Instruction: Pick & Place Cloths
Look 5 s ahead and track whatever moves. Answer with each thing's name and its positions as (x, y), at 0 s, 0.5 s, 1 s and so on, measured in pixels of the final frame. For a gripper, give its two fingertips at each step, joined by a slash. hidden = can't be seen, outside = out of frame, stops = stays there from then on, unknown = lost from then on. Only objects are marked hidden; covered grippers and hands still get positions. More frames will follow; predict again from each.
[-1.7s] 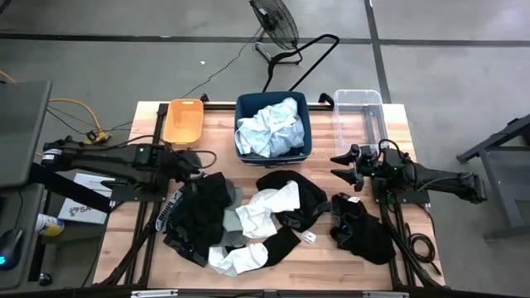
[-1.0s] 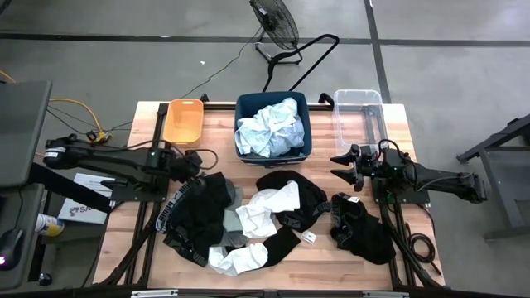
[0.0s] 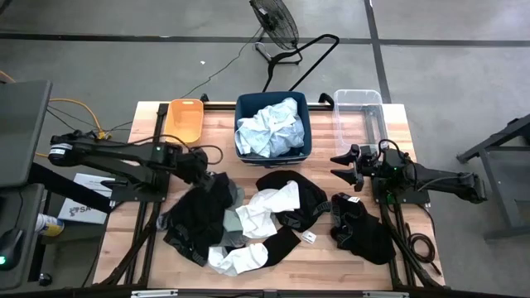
gray underwear with lettered waistband: (198, 206) (204, 194) (211, 182) (217, 170) (217, 170) (217, 170) (217, 170) (221, 168) (226, 171) (231, 175) (236, 176)
plain black cloth: (199, 219) (203, 213) (206, 206) (210, 199) stops
robot's left gripper: (205, 180)/(206, 180) (204, 164)/(204, 164) (197, 179)/(197, 179) (194, 184)/(197, 188) (184, 183)/(192, 193) (181, 186)/(184, 190) (186, 189)/(186, 189) (197, 177)/(197, 177) (208, 158)/(208, 158) (212, 149)/(212, 149) (223, 145)/(223, 145)
robot's right gripper: (330, 170)/(330, 160) (330, 170)/(330, 160) (330, 170)/(330, 160) (330, 170)/(330, 160) (331, 170)/(330, 160) (331, 170)/(330, 160) (331, 170)/(330, 161) (335, 163)/(331, 159) (341, 156)/(336, 151) (334, 150)/(331, 138) (302, 164)/(301, 147)

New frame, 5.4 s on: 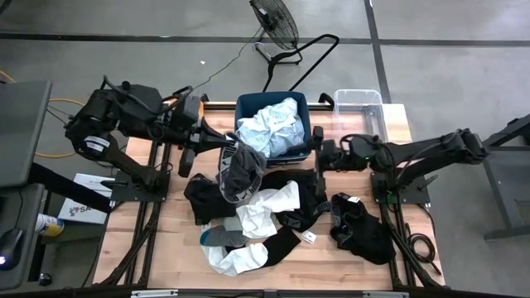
gray underwear with lettered waistband: (241, 170) (257, 174) (253, 174) (254, 175) (254, 175) (285, 154) (315, 133) (339, 123) (355, 118) (358, 119) (358, 122)
robot's left gripper: (233, 143)/(233, 143) (247, 139)/(247, 139) (261, 138)/(261, 138) (260, 144)/(260, 144) (249, 127)/(246, 152) (210, 112)/(211, 136) (201, 116)/(205, 138) (204, 128)/(210, 147) (209, 134)/(216, 152) stops
robot's right gripper: (286, 169)/(285, 151) (258, 173)/(258, 154) (241, 179)/(241, 161) (241, 169)/(241, 169) (247, 162)/(247, 162) (277, 145)/(277, 145) (312, 113)/(312, 113) (346, 90)/(346, 90) (372, 100)/(372, 100) (370, 107)/(370, 107) (372, 115)/(374, 114)

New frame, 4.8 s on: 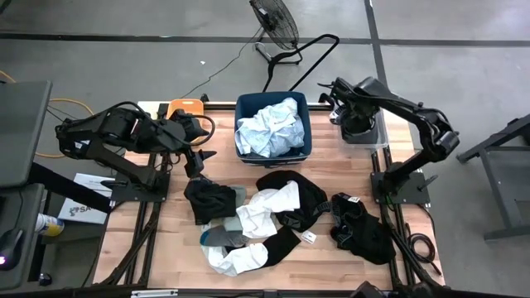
gray underwear with lettered waistband: (358, 121) (358, 123) (357, 126) (356, 128) stops
robot's left gripper: (209, 134)/(216, 152) (209, 135)/(215, 153) (209, 135)/(215, 153) (209, 135)/(215, 153) (209, 135)/(215, 153) (209, 135)/(215, 153) (209, 135)/(215, 153) (208, 142)/(214, 159) (206, 155)/(207, 172) (201, 158)/(200, 174) (199, 159)/(199, 175)
robot's right gripper: (372, 111)/(372, 111) (373, 117)/(381, 114) (377, 114)/(391, 112) (368, 117)/(381, 117) (343, 106)/(355, 109) (345, 117)/(358, 118) (352, 122)/(365, 121) (350, 152)/(363, 151) (351, 195)/(365, 193) (347, 220)/(364, 221) (347, 233)/(368, 238)

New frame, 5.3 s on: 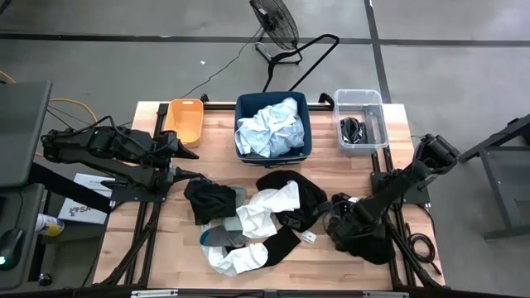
black underwear with dark waistband: (362, 230) (352, 231) (340, 230) (329, 198) (331, 158) (352, 129) (367, 124) (363, 125) (359, 126) stops
robot's left gripper: (199, 159)/(199, 175) (199, 159)/(199, 175) (199, 158)/(199, 175) (199, 158)/(199, 175) (199, 158)/(199, 175) (200, 156)/(201, 172) (200, 152)/(202, 167) stops
robot's right gripper: (342, 237)/(362, 241) (342, 239)/(348, 240) (331, 235)/(332, 235) (323, 205)/(323, 204) (333, 151)/(333, 151) (353, 120)/(353, 120) (365, 112)/(365, 111) (363, 110)/(364, 109) (362, 125)/(362, 125) (360, 130)/(360, 130) (362, 129)/(367, 121)

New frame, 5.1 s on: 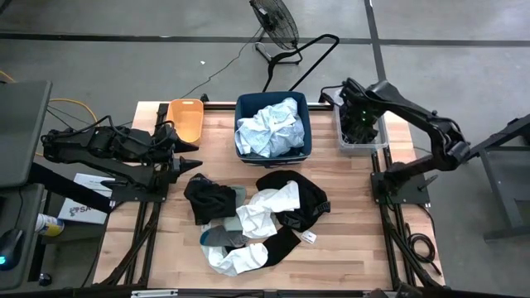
black garment with white tag: (296, 199) (296, 199) (296, 199) (296, 199) (296, 199) (296, 199) (297, 201) (306, 211) (305, 212) (309, 205) (313, 174)
robot's left gripper: (199, 149)/(203, 163) (199, 149)/(203, 163) (198, 151)/(202, 164) (197, 155)/(199, 170) (197, 160)/(197, 175) stops
robot's right gripper: (361, 130)/(368, 120) (348, 139)/(361, 129) (333, 157)/(345, 150) (316, 182)/(330, 178) (301, 201)/(315, 194) (298, 205)/(311, 195) (300, 221)/(312, 211) (313, 229)/(318, 225) (316, 225)/(317, 225) (315, 205)/(315, 205) (317, 169)/(317, 169)

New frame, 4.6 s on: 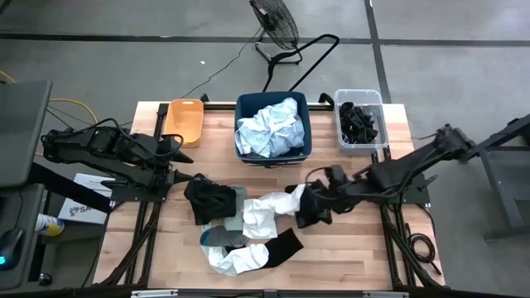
black garment with white tag: (311, 204) (313, 167) (335, 125) (355, 111) (357, 117) (356, 119) stops
robot's left gripper: (193, 163)/(194, 178) (194, 163)/(195, 178) (194, 163)/(196, 177) (202, 158)/(203, 172) (211, 154)/(213, 167) (218, 158)/(221, 172) (217, 158)/(221, 171) (217, 158)/(221, 172) (217, 158)/(221, 172) (217, 158)/(221, 172) (214, 161)/(218, 175)
robot's right gripper: (315, 198)/(315, 198) (319, 160)/(319, 160) (342, 120)/(342, 120) (370, 102)/(370, 102) (388, 105)/(388, 105) (362, 109)/(363, 109) (358, 122)/(358, 122) (358, 127)/(358, 127) (353, 121)/(361, 117) (340, 109)/(351, 108) (330, 117)/(339, 114)

